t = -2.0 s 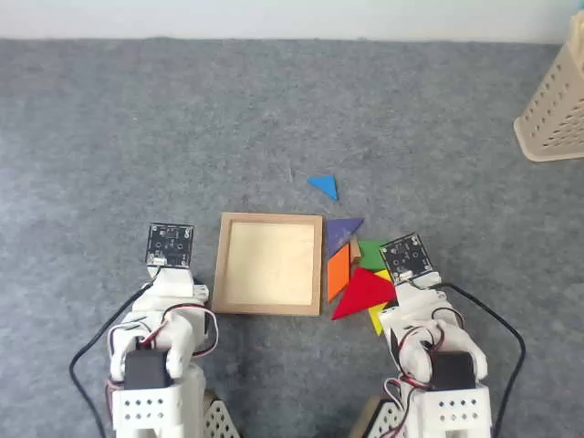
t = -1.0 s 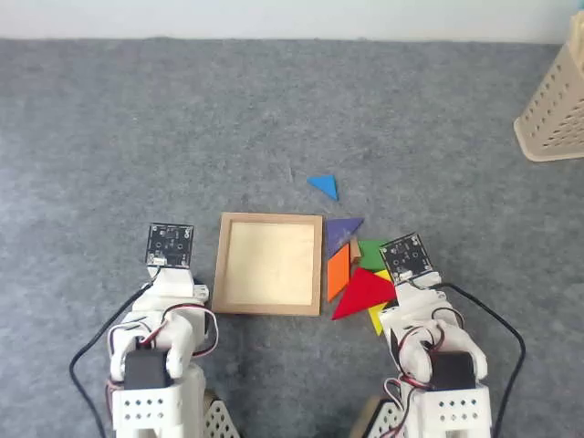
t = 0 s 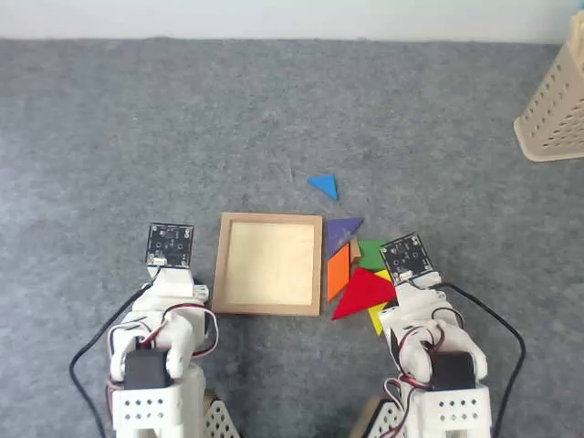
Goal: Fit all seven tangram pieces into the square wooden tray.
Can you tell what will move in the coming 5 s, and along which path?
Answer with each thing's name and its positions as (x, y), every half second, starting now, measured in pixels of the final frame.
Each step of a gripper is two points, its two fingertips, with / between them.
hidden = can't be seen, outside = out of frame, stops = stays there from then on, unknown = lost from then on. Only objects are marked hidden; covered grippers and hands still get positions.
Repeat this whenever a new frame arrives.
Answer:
large red triangle: (364, 293) (364, 293) (364, 293) (364, 293) (364, 293) (364, 293) (364, 293) (367, 293) (383, 295) (401, 279) (410, 279)
right gripper: (398, 304)/(405, 302) (398, 304)/(405, 302) (396, 304)/(403, 302) (394, 302)/(401, 299) (412, 293)/(419, 291) (400, 292)/(407, 289) (388, 291)/(395, 286) (379, 288)/(387, 283) (383, 278)/(393, 273) (391, 257)/(402, 253) (407, 231)/(419, 228)

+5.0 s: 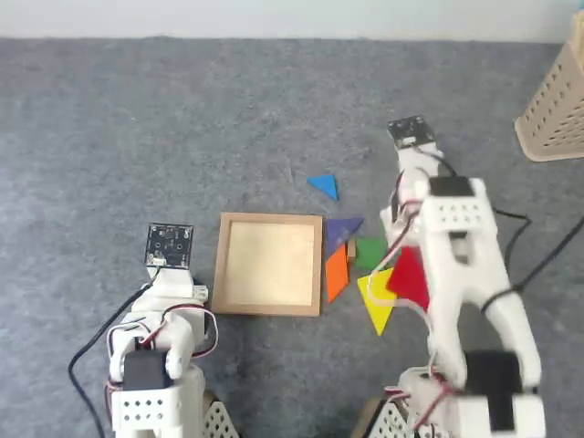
large red triangle: (410, 279) (410, 283) (410, 283) (412, 284) (412, 291) (417, 294) (418, 288) (418, 284) (416, 278) stops
right gripper: (407, 231)/(419, 228) (384, 259)/(397, 255) (383, 276)/(396, 271) (389, 277)/(401, 273) (400, 276)/(412, 272) (401, 266)/(413, 261) (398, 281)/(410, 274) (399, 278)/(410, 271) (401, 276)/(414, 270) (386, 281)/(399, 272) (395, 282)/(409, 271)

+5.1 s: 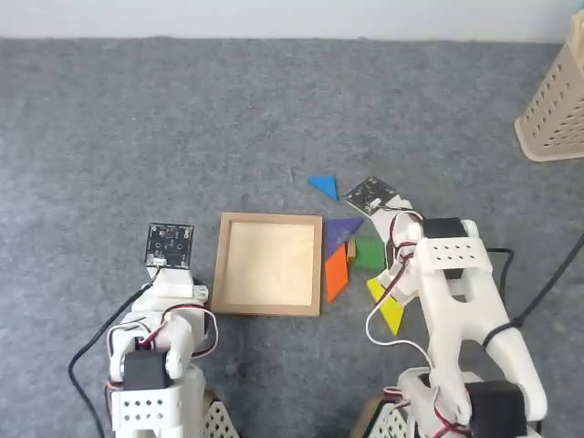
large red triangle: (416, 277) (418, 277) (420, 287) (421, 289) (421, 289) (422, 288) (421, 280) (422, 268) (426, 257) (425, 246) (424, 245)
large yellow triangle: (391, 295) (391, 294) (391, 293) (391, 293) (391, 293) (391, 292) (383, 281) (378, 273) (378, 272) (380, 276) (381, 276)
green square: (369, 253) (369, 253) (369, 253) (369, 253) (369, 253) (369, 253) (370, 245) (372, 239) stops
right gripper: (399, 282)/(412, 271) (400, 284)/(413, 273) (402, 283)/(415, 274) (403, 295)/(412, 283) (404, 308)/(409, 293) (408, 303)/(415, 288) (407, 287)/(419, 275) (410, 267)/(426, 259) (418, 250)/(436, 246) (415, 228)/(436, 227) (407, 230)/(429, 229)

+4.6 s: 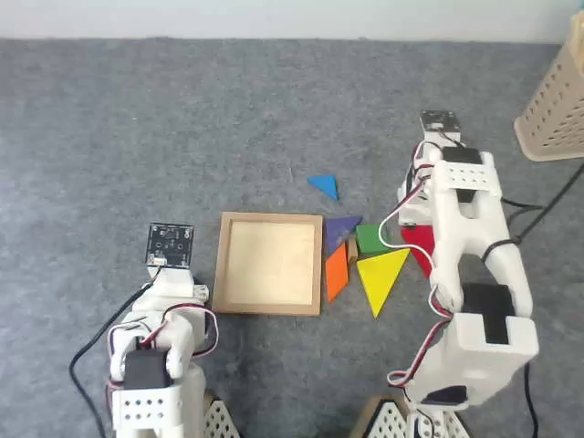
large red triangle: (424, 245) (424, 245) (424, 243) (424, 241) (424, 241) (424, 243) (423, 241) (421, 241) (419, 243) (414, 248) (413, 249)
large yellow triangle: (381, 276) (381, 276) (381, 276) (381, 276) (380, 276) (380, 276) (380, 276) (378, 279) (375, 283) (371, 287) (371, 287)
right gripper: (413, 224)/(434, 224) (405, 232)/(428, 230) (400, 235)/(425, 235) (400, 233)/(426, 235) (401, 229)/(429, 232) (404, 221)/(433, 223) (402, 221)/(433, 224) (403, 226)/(433, 229) (408, 230)/(436, 233) (401, 220)/(431, 219) (388, 241)/(416, 235)

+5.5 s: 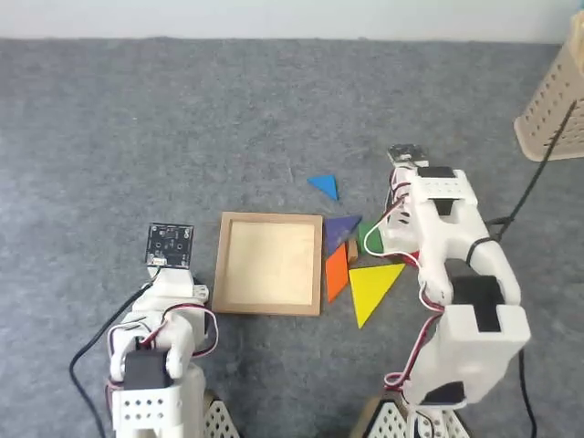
large red triangle: (415, 245) (417, 243) (420, 241) (421, 239) (421, 236) (422, 234) (422, 230) (427, 227) (429, 230) (410, 230) (357, 232)
right gripper: (397, 255)/(423, 251) (400, 250)/(426, 246) (402, 244)/(429, 241) (403, 234)/(432, 231) (401, 228)/(431, 225) (400, 227)/(431, 224) (400, 225)/(430, 223) (410, 228)/(431, 229) (416, 227)/(430, 228) (407, 229)/(415, 230) (355, 234)/(362, 232)

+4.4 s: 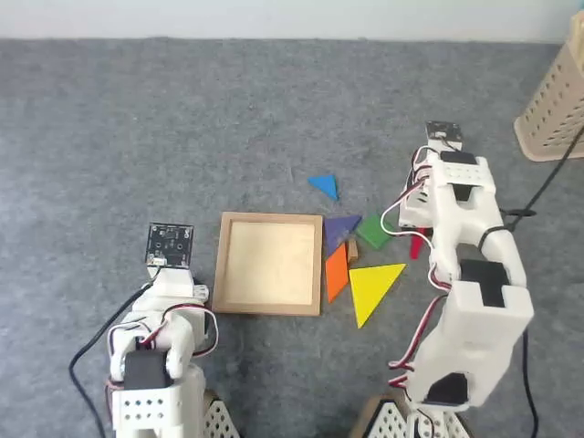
large red triangle: (421, 229) (368, 232) (315, 235) (284, 241) (288, 252) (292, 246) (293, 244) (293, 244) (292, 244) (287, 244) (289, 249)
right gripper: (417, 228)/(425, 229) (365, 233)/(373, 231) (313, 237)/(321, 234) (283, 244)/(290, 239) (285, 254)/(293, 249) (294, 248)/(305, 243) (292, 254)/(303, 248) (282, 262)/(293, 256) (306, 235)/(317, 230) (297, 249)/(308, 245) (298, 252)/(309, 247)

